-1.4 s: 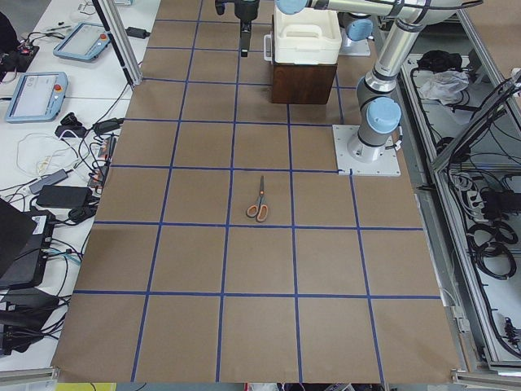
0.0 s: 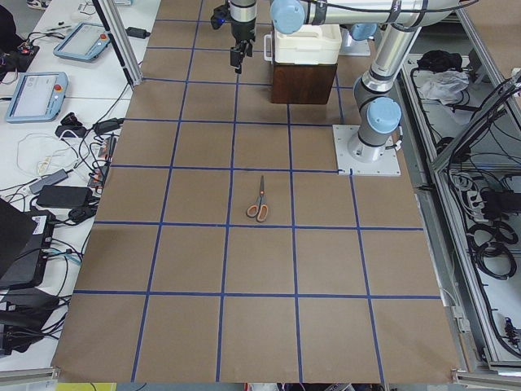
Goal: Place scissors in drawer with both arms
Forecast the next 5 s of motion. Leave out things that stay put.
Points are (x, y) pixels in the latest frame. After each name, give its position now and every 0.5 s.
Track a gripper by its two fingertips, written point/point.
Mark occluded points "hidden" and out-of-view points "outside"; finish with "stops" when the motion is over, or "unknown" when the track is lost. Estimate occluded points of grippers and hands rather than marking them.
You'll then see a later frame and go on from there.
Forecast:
right gripper: (238, 72)/(248, 57) (235, 105)/(251, 93) (232, 137)/(253, 129) (230, 170)/(256, 165) (236, 182)/(261, 180) (242, 195)/(267, 195) (245, 201)/(270, 203) (246, 202)/(270, 203) (247, 202)/(270, 203) (250, 202)/(268, 203) (252, 201)/(266, 202)
left gripper: outside outside outside (239, 35)/(256, 39) (241, 39)/(259, 39) (243, 44)/(262, 38) (245, 47)/(265, 40) (247, 50)/(267, 42) (249, 53)/(268, 44) stops

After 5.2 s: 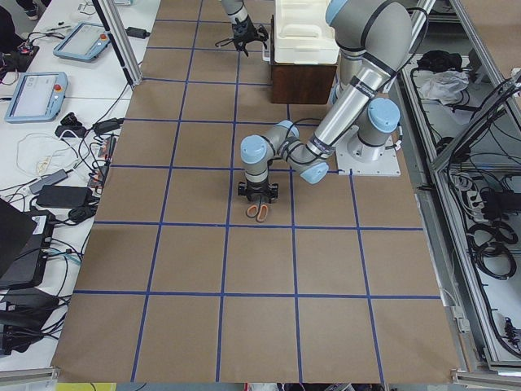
orange-handled scissors: (259, 202) (257, 203) (255, 203) (247, 196) (241, 167) (234, 129) (232, 95) (232, 75) (232, 71) (233, 68) (234, 63)
light wooden drawer with white handle: (293, 54) (285, 53) (278, 53) (271, 53) (263, 53) (255, 54) (249, 54) stops
right gripper: (253, 201)/(265, 202) (254, 202)/(262, 202) (253, 201)/(259, 202) (245, 194)/(251, 195) (237, 165)/(244, 166) (230, 126)/(239, 126) (226, 91)/(236, 91) (227, 71)/(236, 71) (227, 68)/(236, 68) (228, 64)/(236, 64) (230, 60)/(238, 60)
left gripper: (247, 56)/(266, 48) (239, 57)/(258, 50) (231, 58)/(250, 51) (225, 55)/(244, 49) (218, 53)/(236, 48) (210, 50)/(227, 48) (204, 49)/(222, 47) (202, 49)/(220, 47) (200, 48)/(219, 47) stops

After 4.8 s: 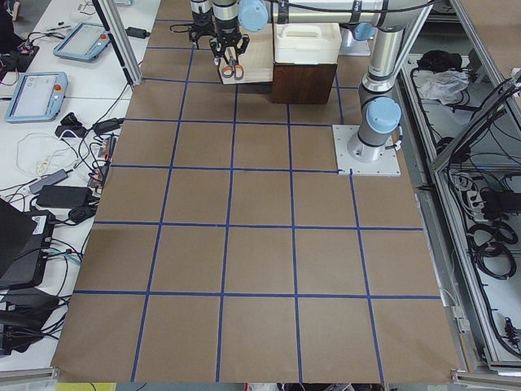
orange-handled scissors: (233, 65) (237, 60) (241, 55) (245, 51) (249, 50) (253, 50) (256, 52) (259, 54) (258, 56) stops
right gripper: (228, 62)/(236, 62) (232, 57)/(240, 57) (236, 52)/(244, 52) (240, 48)/(248, 48) (245, 47)/(252, 47) (249, 48)/(256, 47) (253, 50)/(260, 49) (255, 51)/(262, 50) (255, 51)/(265, 49) (253, 48)/(268, 46) (241, 40)/(257, 36)

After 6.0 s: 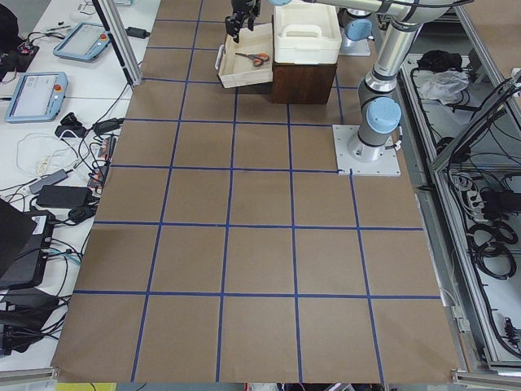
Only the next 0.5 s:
right gripper: (237, 42)/(252, 30) (241, 59)/(246, 46)

